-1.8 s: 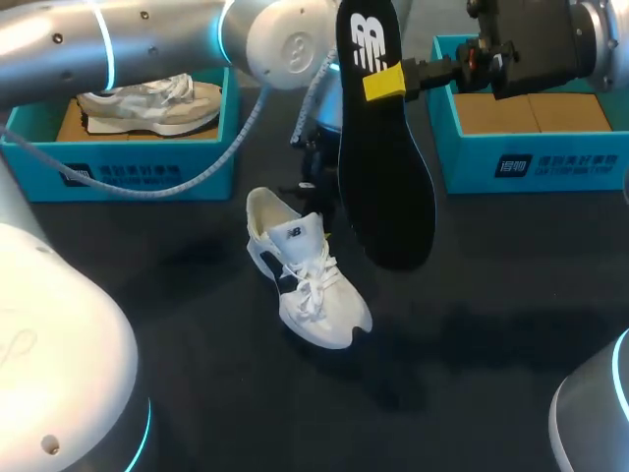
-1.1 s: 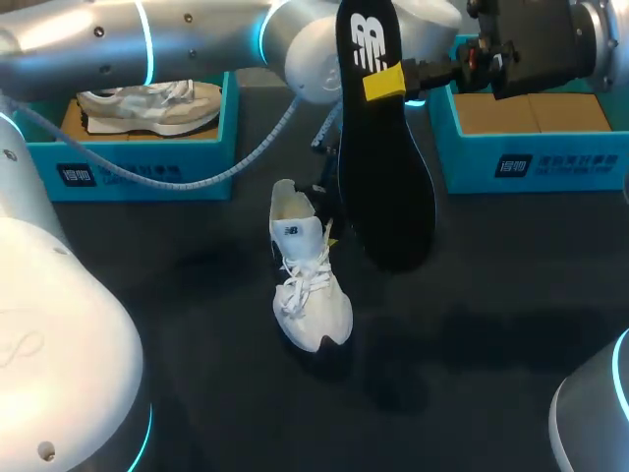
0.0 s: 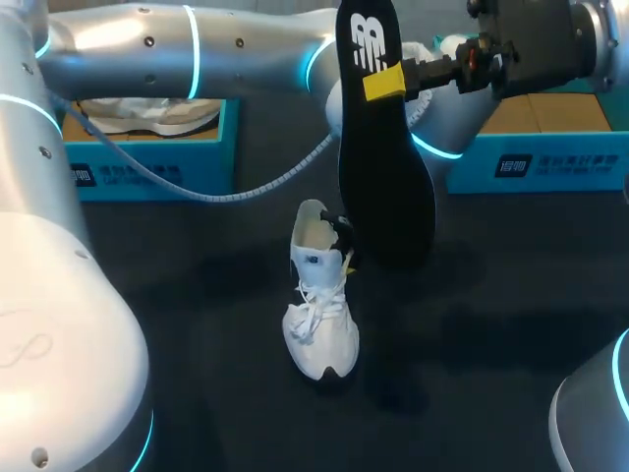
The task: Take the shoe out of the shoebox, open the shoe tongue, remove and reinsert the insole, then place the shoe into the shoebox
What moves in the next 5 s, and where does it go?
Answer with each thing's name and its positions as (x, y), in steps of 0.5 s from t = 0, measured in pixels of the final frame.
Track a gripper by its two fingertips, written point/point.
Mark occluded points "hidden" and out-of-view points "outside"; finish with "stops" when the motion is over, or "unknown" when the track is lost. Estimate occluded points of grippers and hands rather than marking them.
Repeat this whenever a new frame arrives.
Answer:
black and blue insole: (382, 137) (382, 137) (382, 137) (392, 128) (423, 108) (438, 112) (430, 115) (417, 118) (401, 117) (375, 118) (342, 123)
robot's left gripper: (333, 274)/(330, 274) (350, 279)/(332, 274) (368, 234)/(320, 228) (367, 203)/(316, 203) (330, 184)/(278, 188) (300, 161)/(243, 170) (274, 146)/(217, 163) (265, 130)/(215, 157) (265, 120)/(223, 154) (252, 107)/(228, 150) (268, 99)/(256, 144)
robot's right gripper: (365, 91)/(365, 92) (365, 91)/(365, 92) (365, 91)/(365, 92) (369, 81)/(369, 82) (409, 56)/(409, 57) (434, 63)/(434, 65) (421, 68)/(421, 70) (406, 76)/(406, 77) (389, 72)/(389, 73) (363, 73)/(363, 75) (332, 77)/(333, 79)

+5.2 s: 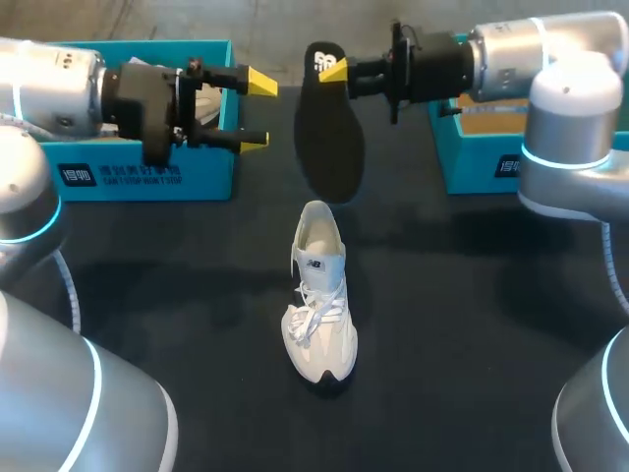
black and blue insole: (328, 124) (305, 128) (297, 126) (298, 123) (289, 117) (281, 116) (279, 116) (277, 115) (272, 114) (276, 105) (282, 106)
robot's left gripper: (275, 93)/(267, 138) (288, 92)/(286, 134) (292, 105)/(292, 124) (295, 115)/(295, 118) (283, 113)/(283, 116) (273, 110)/(274, 112) (273, 109)/(274, 112) (270, 111)/(270, 115) (265, 110)/(265, 114) (269, 97)/(269, 101) (277, 108)/(277, 110)
robot's right gripper: (320, 80)/(320, 82) (292, 84)/(292, 86) (290, 84)/(290, 86) (292, 82)/(292, 88) (334, 79)/(334, 120) (401, 92)/(398, 137) (410, 93)/(406, 139) stops

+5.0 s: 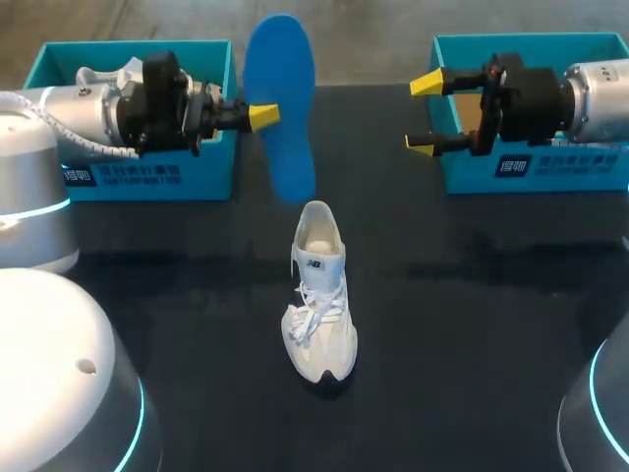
black and blue insole: (282, 106) (284, 113) (283, 115) (287, 133) (289, 138) (291, 140) stops
robot's left gripper: (277, 108)/(277, 110) (278, 110)/(278, 110) (277, 103)/(276, 102) (282, 115)/(281, 113) (285, 117)/(284, 114) stops
robot's right gripper: (410, 93)/(406, 139) (410, 93)/(406, 139) (410, 93)/(406, 139) (409, 89)/(407, 134) (379, 45)/(403, 94) (347, 19)/(395, 60) (314, 18)/(378, 44) (291, 24)/(364, 38) (267, 37)/(342, 44) (254, 48)/(329, 48) (251, 47)/(326, 45)

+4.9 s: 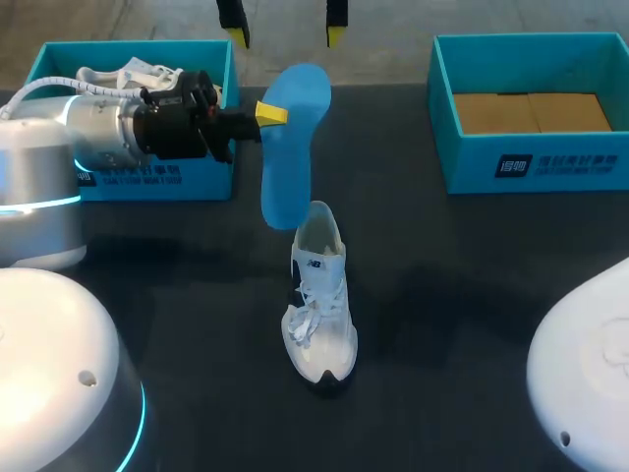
robot's right gripper: (251, 47)/(326, 45) (251, 47)/(326, 46) (277, 39)/(352, 44) (325, 38)/(397, 52) (353, 36)/(416, 63) (359, 43)/(409, 83) (375, 61)/(412, 107) (385, 73)/(409, 122) (395, 91)/(405, 139) (397, 101)/(403, 148) (395, 101)/(402, 148)

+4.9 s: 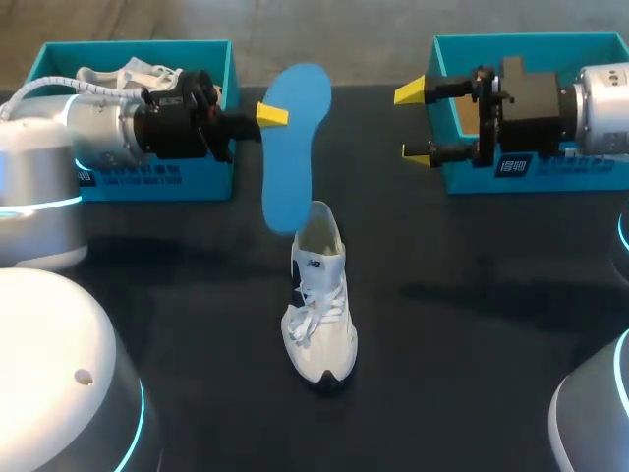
black and blue insole: (293, 146) (295, 132) (294, 112) (295, 102) (298, 101) (299, 120) (301, 128) (306, 122) (321, 121) (334, 120) (341, 120)
robot's left gripper: (287, 121)/(286, 118) (289, 118)/(288, 117) (289, 110)/(289, 111) (288, 106)/(288, 108) (293, 108)/(293, 111) (297, 123)/(297, 127) (296, 131)/(296, 134) (300, 120)/(300, 122) (315, 123)/(315, 126) (330, 119)/(330, 121) (336, 118)/(336, 120)
robot's right gripper: (395, 101)/(402, 148) (395, 101)/(403, 148) (395, 101)/(402, 148) (395, 100)/(402, 148) (395, 101)/(403, 148) (395, 101)/(403, 148) (395, 101)/(403, 148) (389, 100)/(397, 148) (358, 102)/(368, 149) (340, 106)/(350, 148) (338, 120)/(342, 137)

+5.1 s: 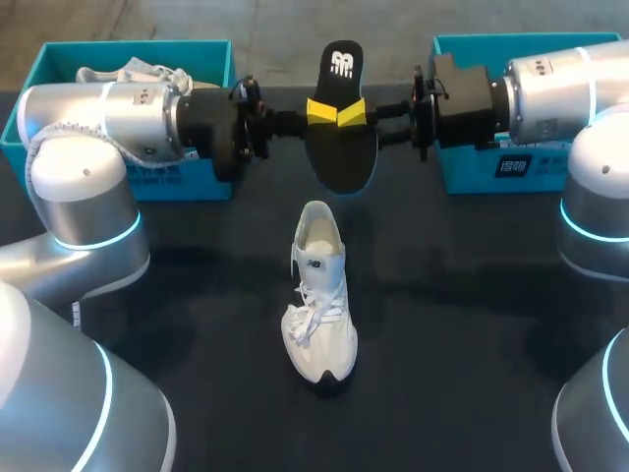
black and blue insole: (341, 120) (339, 117) (344, 109) (338, 96) (331, 83) (331, 83) (332, 81) (329, 80) (325, 83) (322, 86) (324, 100)
robot's left gripper: (335, 118)/(335, 120) (332, 110)/(333, 121) (309, 107)/(312, 146) (280, 124)/(279, 160) (266, 120)/(264, 156) (267, 121)/(264, 156) (266, 121)/(263, 156) (260, 131)/(253, 165) (267, 151)/(253, 181) (272, 166)/(255, 197) (283, 170)/(266, 208)
robot's right gripper: (338, 122)/(341, 135) (337, 125)/(338, 127) (342, 123)/(343, 124) (340, 114)/(340, 115) (331, 106)/(331, 106) (331, 106)/(331, 107) (332, 104)/(332, 104) (330, 106)/(330, 105) (324, 117)/(324, 116) (322, 117)/(322, 117) (324, 134)/(324, 133)

